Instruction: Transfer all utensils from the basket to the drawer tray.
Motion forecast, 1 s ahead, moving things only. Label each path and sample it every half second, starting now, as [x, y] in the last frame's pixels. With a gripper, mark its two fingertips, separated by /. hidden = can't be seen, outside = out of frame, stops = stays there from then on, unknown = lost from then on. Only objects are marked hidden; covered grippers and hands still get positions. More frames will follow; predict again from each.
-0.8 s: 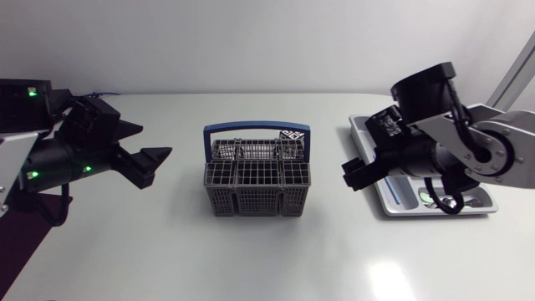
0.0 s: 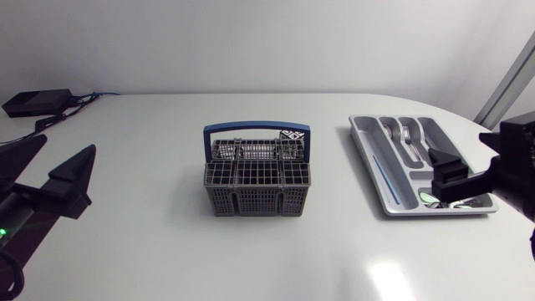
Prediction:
robot's left gripper: [45, 134]/[98, 146] [67, 182]/[114, 186] [65, 183]/[112, 185]
robot's right gripper: [424, 154]/[479, 139] [429, 174]/[483, 167] [420, 187]/[468, 186]

